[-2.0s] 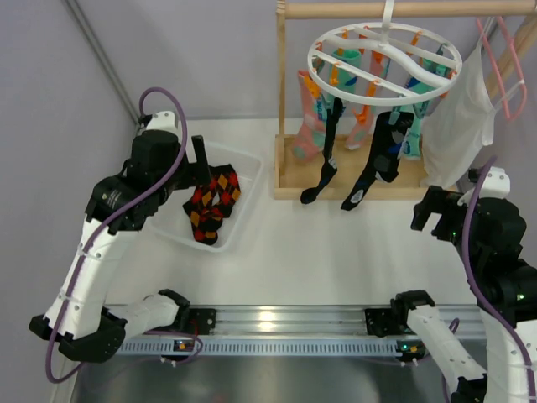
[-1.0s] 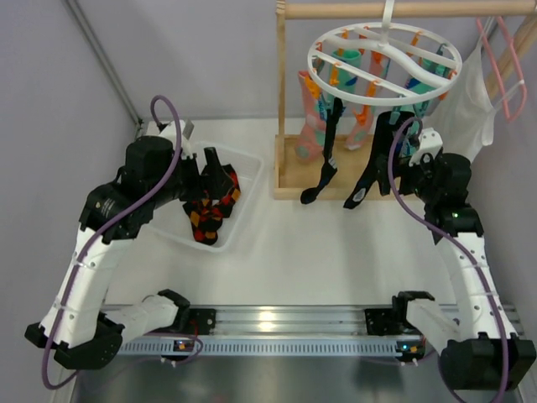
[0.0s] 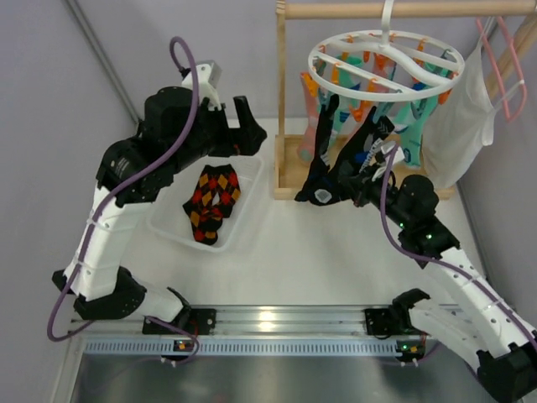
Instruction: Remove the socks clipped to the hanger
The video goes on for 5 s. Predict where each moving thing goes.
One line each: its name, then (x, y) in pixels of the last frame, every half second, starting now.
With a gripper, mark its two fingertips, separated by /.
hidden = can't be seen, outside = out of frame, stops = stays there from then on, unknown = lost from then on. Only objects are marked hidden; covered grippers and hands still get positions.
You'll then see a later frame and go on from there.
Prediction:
black sock with blue and grey patches: (352, 164) (327, 171) (312, 168) (302, 168) (302, 168) (303, 175) (298, 186) (270, 201) (220, 200) (212, 206) (211, 211)
black sock with blue and grey patches: (319, 151) (319, 147) hidden hidden hidden hidden (306, 119) (306, 126) stops
mint green patterned sock: (417, 118) (417, 124) (420, 132) (420, 134) (420, 134) (416, 139) stops
mint green patterned sock: (342, 92) (356, 87) (371, 94) (371, 96) (373, 96) (374, 98) (372, 99) (363, 101) stops
pink patterned sock: (371, 102) (387, 102) (403, 113) (395, 113) (398, 114) (398, 119) (397, 122) (391, 121) stops
pink patterned sock: (311, 119) (310, 116) hidden hidden hidden hidden (333, 98) (328, 105) stops
robot's left gripper: (229, 133)/(265, 134) (274, 112)/(313, 115) (303, 105)/(343, 116) (303, 107)/(337, 118) (303, 104)/(337, 113) (315, 104)/(322, 106) (307, 110)/(333, 115) (213, 121)/(256, 117) (139, 147)/(183, 132) (168, 156)/(209, 152) (264, 168)/(294, 173)
robot's right gripper: (340, 176)/(341, 176) (318, 184)/(319, 184) (304, 180)/(304, 179) (292, 178)/(293, 178) (291, 180)/(292, 180) (291, 181)/(291, 181) (296, 197)/(296, 196) (271, 195)/(272, 195) (206, 174)/(208, 173) (225, 172)/(252, 156) (351, 181)/(385, 175)

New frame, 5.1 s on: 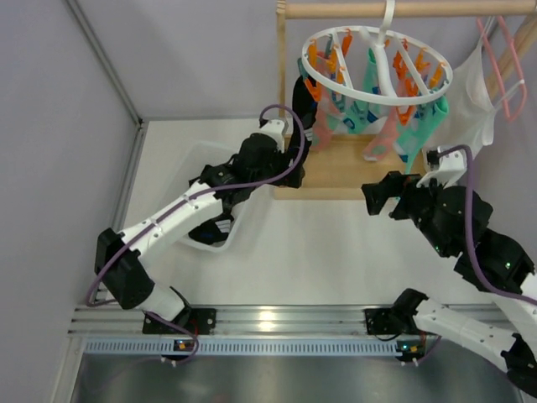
white round clip hanger: (377, 65) (377, 65) (376, 65) (377, 66) (381, 66) (373, 65) (366, 64) (368, 64) (368, 64) (366, 61) (365, 61)
black sock with blue and grey patches: (302, 126) (302, 126) (302, 127) (303, 127) (305, 128) (308, 110) (324, 88) (352, 86) (365, 92) (357, 86) (354, 84)
mint green patterned sock: (417, 141) (417, 142) (416, 143) (410, 142) (397, 141) (365, 150) (319, 148) (290, 143) hidden (289, 151) (274, 169)
mint green patterned sock: (360, 101) (360, 101) (360, 101) (361, 102) (364, 105) (383, 117) (413, 131) (409, 139) (396, 141) (399, 144) (400, 143)
pink patterned sock: (389, 123) (390, 122) (390, 122) (391, 122) (396, 122) (400, 131) (391, 145) (384, 153) (370, 154) stops
pink patterned sock: (325, 105) (325, 105) (325, 105) (326, 106) (330, 107) (331, 107) (353, 106) (390, 108) (396, 105) (392, 108) (391, 107)
robot's left gripper: (274, 168)/(303, 173) (270, 171)/(299, 177) (254, 184)/(284, 192) (250, 155)/(281, 162) (251, 115)/(284, 118) (266, 117)/(303, 118) (257, 106)/(297, 110) (284, 106)/(323, 116) (290, 103)/(323, 112) (298, 97)/(313, 101) (300, 99)/(319, 103)
robot's right gripper: (364, 184)/(399, 182) (390, 189)/(420, 201) (395, 166)/(409, 170) (404, 170)/(405, 171) (377, 173)/(377, 173) (331, 183)/(332, 183) (281, 181)/(281, 181) (263, 181)/(264, 181) (262, 184)/(262, 184) (259, 186)/(259, 186) (268, 201)/(268, 200)

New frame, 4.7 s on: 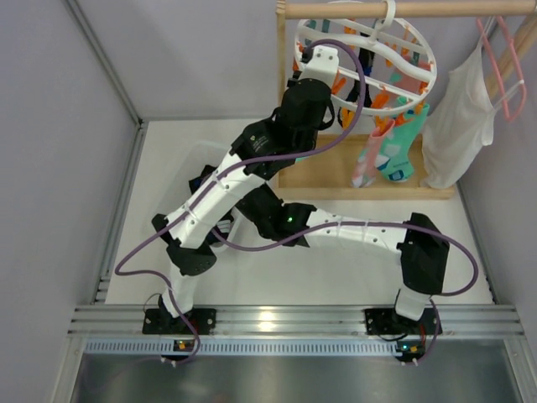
mint green patterned sock: (289, 151) (259, 185) (233, 203) (221, 197) (220, 193) stops
pink patterned sock: (394, 107) (389, 106) (385, 105) (383, 106) (383, 106) (383, 106) (383, 106) (384, 106) (387, 107) stops
robot's left gripper: (302, 95)/(313, 97) (282, 108)/(317, 116) (178, 106)/(224, 96) (164, 114)/(210, 105) (215, 142)/(255, 142) (300, 175)/(331, 185) (356, 175)/(382, 188) (368, 176)/(368, 176) (354, 176)/(354, 176) (356, 182)/(356, 182) (357, 183)/(357, 183)
robot's right gripper: (261, 191)/(261, 191) (258, 200)/(259, 200) (222, 182)/(222, 182) (196, 175)/(222, 156) (298, 183)/(329, 173) (366, 183)/(402, 181) (421, 165)/(462, 169) (388, 153)/(431, 154) (375, 118)/(406, 120) (377, 118)/(400, 118) (378, 119)/(391, 118)

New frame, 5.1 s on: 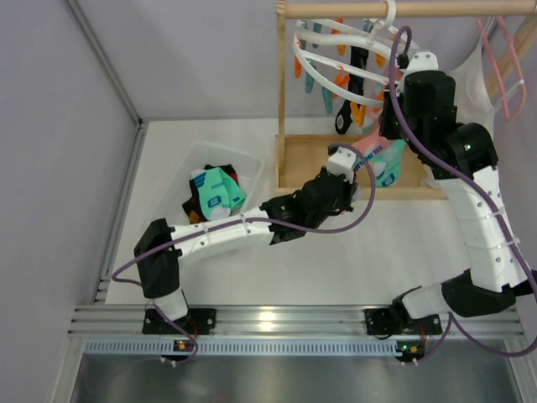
black sock with blue and grey patches: (353, 87) (358, 86) (356, 88) (353, 89) (353, 89) (352, 89) (352, 89) (349, 87) (382, 86) (417, 84) (409, 77)
mint green patterned sock: (393, 144) (396, 139) (395, 143) (396, 142) (397, 143) (399, 141) (399, 143) (380, 148) (351, 155) (321, 163) (318, 165)
pink patterned sock: (363, 157) (328, 183) (244, 155) (216, 166) hidden (224, 175) stops
pink patterned sock: (386, 109) (388, 111) (387, 113) (386, 114) (385, 114) (384, 114) (384, 114) (380, 111) (384, 130) (388, 151) (388, 149)
robot's left gripper: (355, 184)/(356, 184) (322, 186)/(322, 186) (214, 140)/(215, 140) (197, 163)/(228, 155) (256, 164)/(288, 164) (345, 180)/(369, 191) (379, 166)/(401, 173) (365, 185)/(365, 185) (328, 181)/(329, 181) (312, 187)/(312, 187) (310, 187)/(310, 187)
robot's right gripper: (383, 117)/(390, 117) (371, 119)/(392, 119) (364, 128)/(403, 127) (383, 137)/(424, 140) (418, 153)/(454, 168) (416, 154)/(447, 171) (404, 154)/(435, 167) (413, 132)/(451, 142) (383, 133)/(416, 134) (361, 127)/(383, 128) (343, 117)/(364, 115)

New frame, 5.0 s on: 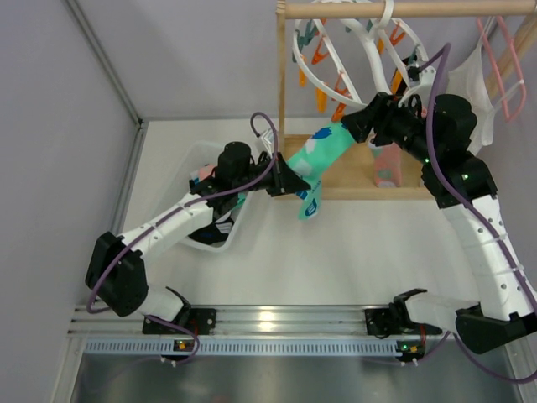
black sock with blue and grey patches: (409, 77) (413, 79) (415, 79) (415, 80) (415, 80) (418, 85) (416, 84) (406, 85) (405, 86) (411, 86) (412, 89)
mint green patterned sock: (318, 165) (318, 163) (313, 162) (311, 165) (309, 166) (309, 166) (315, 171) (325, 179) stops
robot's left gripper: (310, 187)/(310, 187) (308, 188)/(309, 188) (306, 189)/(306, 189) (302, 190)/(302, 190) (302, 190)/(302, 190) (302, 191)/(302, 191) (311, 194)/(312, 194) (322, 209)/(323, 209) (326, 214)/(326, 214) stops
robot's right gripper: (343, 117)/(364, 115) (349, 116)/(359, 114) (354, 109)/(354, 108) (343, 119)/(354, 118) (330, 119)/(346, 116) (317, 111)/(335, 108) (327, 112)/(351, 109) (334, 120)/(357, 117) (333, 118)/(354, 114) (328, 115)/(346, 114) (329, 111)/(336, 110)

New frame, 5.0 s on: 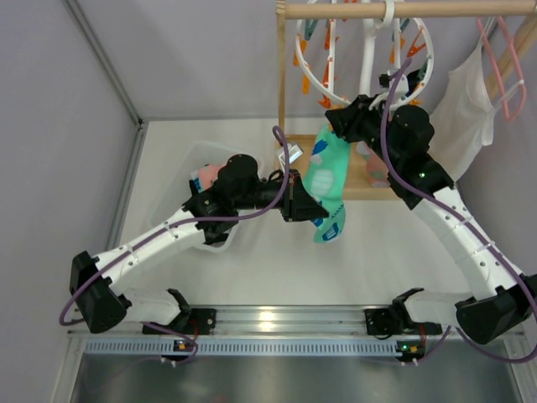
black sock with blue and grey patches: (412, 89) (411, 89) (408, 89) (400, 90) (397, 93) stops
mint green patterned sock: (327, 181) (320, 186) (278, 179) (216, 182) (206, 201) (202, 207) stops
pink patterned sock: (380, 149) (382, 149) (383, 148) (387, 145) (390, 139) stops
robot's left gripper: (329, 214)/(329, 214) (317, 219)/(318, 219) (298, 212)/(298, 212) (219, 167)/(219, 167) (207, 195)/(208, 194) (212, 212)/(220, 208) (197, 189)/(223, 175) (199, 182)/(225, 174) (217, 180)/(243, 173) (221, 174)/(247, 170) (220, 168)/(246, 166)
robot's right gripper: (329, 111)/(336, 110) (335, 111)/(341, 111) (336, 111)/(345, 111) (334, 121)/(362, 118) (357, 153)/(385, 148) (380, 167)/(411, 172) (379, 174)/(411, 184) (389, 168)/(415, 179) (370, 174)/(395, 173) (373, 159)/(373, 159) (370, 160)/(379, 158)

